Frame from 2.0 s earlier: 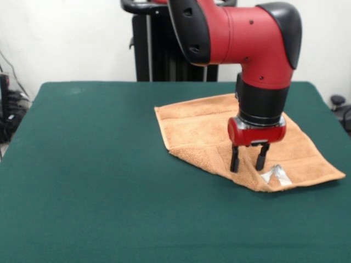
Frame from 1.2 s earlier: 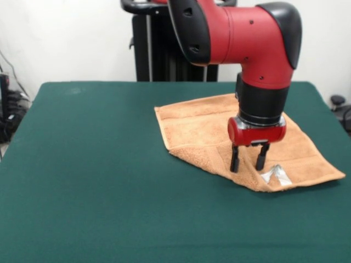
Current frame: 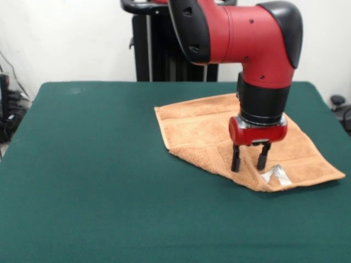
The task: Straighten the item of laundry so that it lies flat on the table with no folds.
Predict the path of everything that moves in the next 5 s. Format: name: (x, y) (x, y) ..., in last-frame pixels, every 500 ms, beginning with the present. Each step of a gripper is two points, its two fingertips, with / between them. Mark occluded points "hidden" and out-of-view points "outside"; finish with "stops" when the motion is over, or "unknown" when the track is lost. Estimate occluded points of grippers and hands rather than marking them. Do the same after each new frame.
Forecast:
gripper: (260, 168)/(241, 170) (261, 168)/(242, 170) (265, 167)/(246, 168) (263, 164)/(260, 164) (264, 163)/(264, 163) (264, 163)/(264, 163) (263, 163)/(263, 163) (270, 163)/(254, 164) (271, 162)/(250, 164) (259, 163)/(237, 164) (254, 160)/(233, 161)

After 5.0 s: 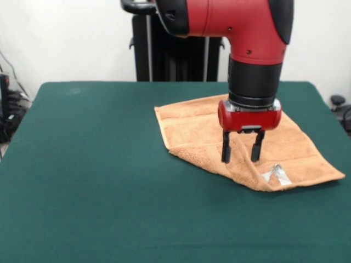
gripper: (254, 161)/(232, 161) (264, 157)/(243, 158) (263, 155)/(242, 156) (259, 156)/(239, 157) (258, 159)/(239, 161) (258, 164)/(239, 165) (246, 166)/(246, 166) (246, 166)/(246, 166) (256, 165)/(238, 167) stops

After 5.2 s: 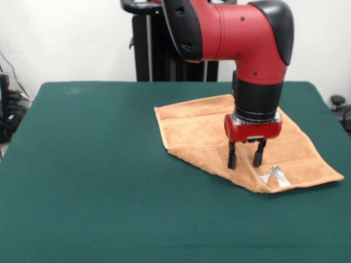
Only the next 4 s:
orange towel: (246, 142) (246, 142) (246, 143) (244, 143) (243, 144) (243, 145) (241, 150) stops
gripper: (256, 166)/(238, 167) (256, 166)/(238, 168) (251, 169)/(231, 170) (215, 170)/(193, 170) (214, 169)/(192, 169) (216, 162)/(194, 162) (217, 118)/(194, 117) (216, 93)/(189, 91) (216, 107)/(187, 106)

